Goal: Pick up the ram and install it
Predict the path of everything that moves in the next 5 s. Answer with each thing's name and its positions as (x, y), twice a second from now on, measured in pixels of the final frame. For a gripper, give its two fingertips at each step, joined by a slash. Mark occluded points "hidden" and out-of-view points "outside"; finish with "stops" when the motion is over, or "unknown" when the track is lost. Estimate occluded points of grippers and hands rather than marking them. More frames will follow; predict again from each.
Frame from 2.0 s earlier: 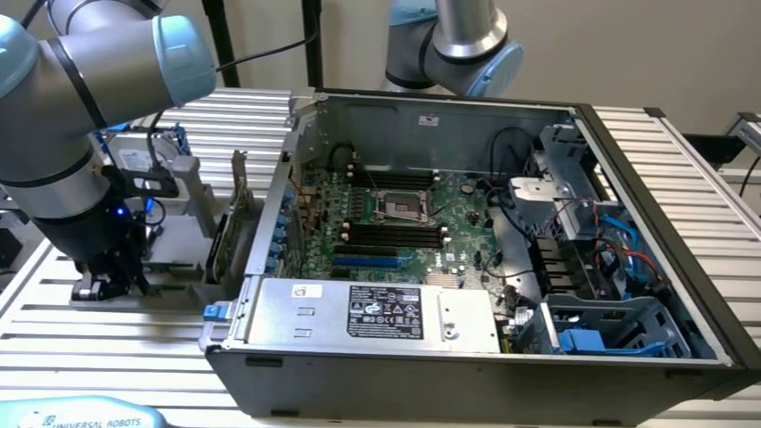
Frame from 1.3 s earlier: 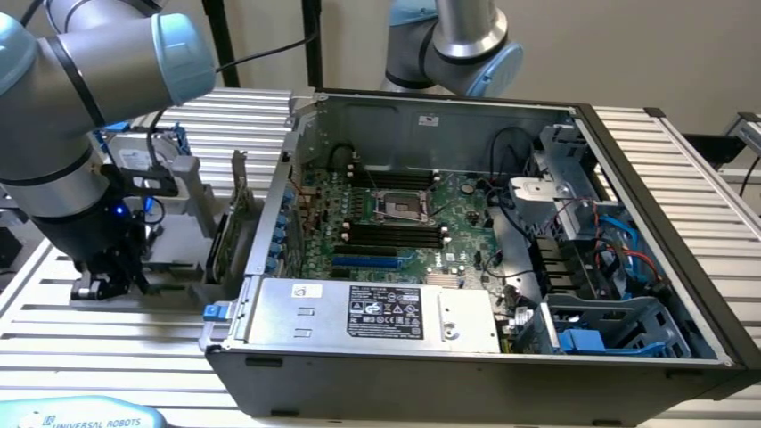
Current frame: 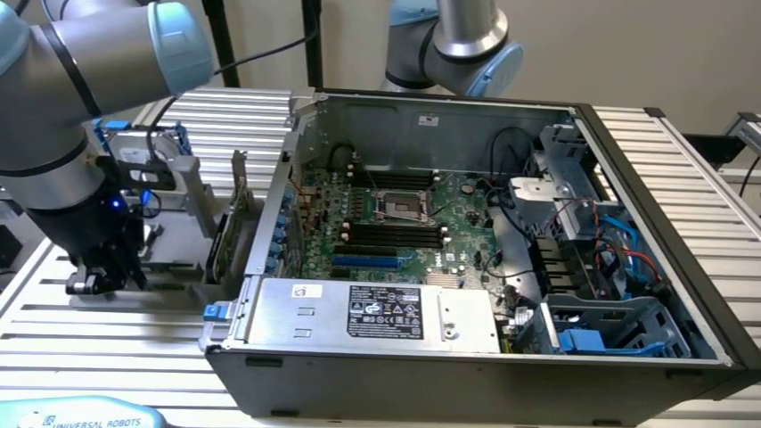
green RAM module: (133, 283) (130, 280) (126, 275) (120, 269) (111, 262) (102, 250) (98, 235) (104, 225) (117, 215) (135, 203) (153, 193)
gripper: (136, 284)/(135, 287) (134, 281)/(133, 283) (131, 277)/(130, 280) (128, 271)/(127, 273) (122, 261)/(120, 264) (114, 249)/(113, 251) (108, 236)/(107, 238) (112, 224)/(110, 227) (125, 214)/(124, 217) (141, 203)/(139, 206) (157, 191)/(156, 193)

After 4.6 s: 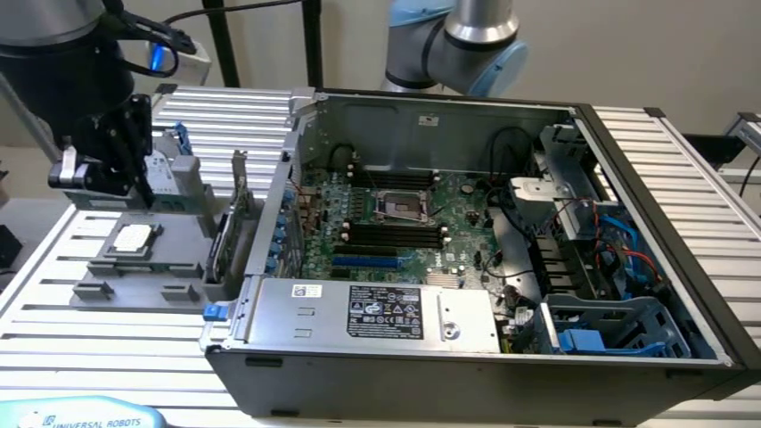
green RAM module: (139, 201) (157, 191) (174, 181) (192, 172) (212, 165) (234, 159) (261, 159) (286, 159) (309, 156) (327, 150) (343, 145)
gripper: (144, 201)/(143, 203) (161, 189)/(160, 191) (180, 178)/(179, 180) (201, 169)/(200, 171) (224, 162)/(223, 165) (248, 158)/(247, 161) (272, 157)/(271, 160) (296, 157)/(296, 159) (320, 154)/(320, 157) (337, 149)/(337, 151) (352, 143)/(351, 145)

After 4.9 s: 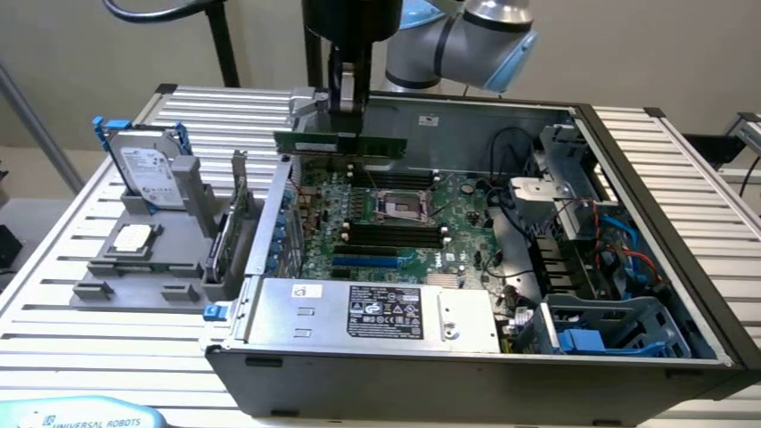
green RAM module: (340, 145) (355, 144) (370, 144) (385, 143) (400, 143) (404, 143) (404, 144) (404, 146) (403, 148) stops
gripper: (349, 144)/(349, 146) (363, 139)/(363, 141) (377, 136)/(377, 137) (393, 137)/(393, 139) (407, 141)/(407, 143) (409, 143)/(410, 145) (409, 143)/(410, 145) (409, 143)/(410, 145) (409, 143)/(410, 145) (409, 147)/(409, 149) (407, 153)/(407, 155)

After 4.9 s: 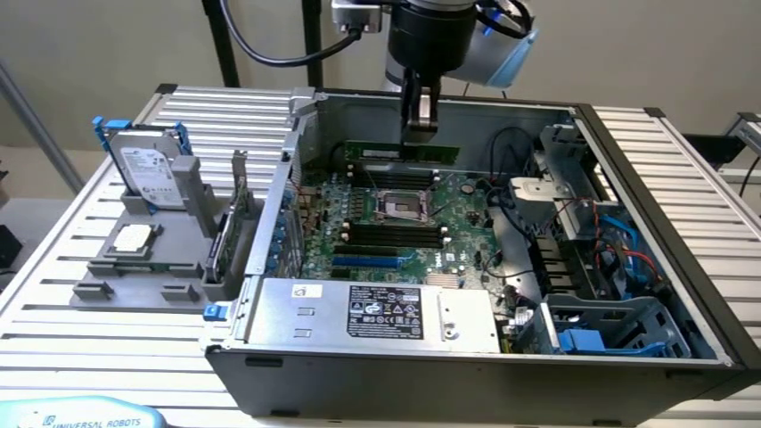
green RAM module: (402, 152) (401, 158) (401, 163) (400, 169) (400, 175) (400, 180) (401, 185) (401, 190) (402, 195) (401, 200) (400, 206)
gripper: (407, 152)/(407, 153) (406, 158)/(406, 159) (405, 163)/(405, 165) (404, 169)/(405, 171) (405, 175)/(405, 176) (407, 180)/(408, 181) (407, 185)/(408, 186) (407, 189)/(407, 191) (406, 194)/(406, 196) (405, 199)/(405, 201) (405, 204)/(405, 206)

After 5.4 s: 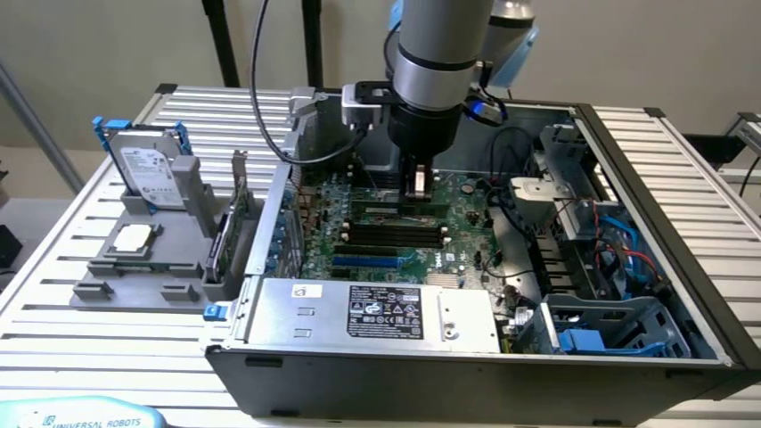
green RAM module: (398, 210) (397, 216) (397, 220) (396, 225) (396, 226) stops
gripper: (404, 208)/(404, 210) (403, 214)/(404, 215) (403, 218)/(403, 220) (402, 223)/(402, 225) (402, 226)/(402, 228) stops

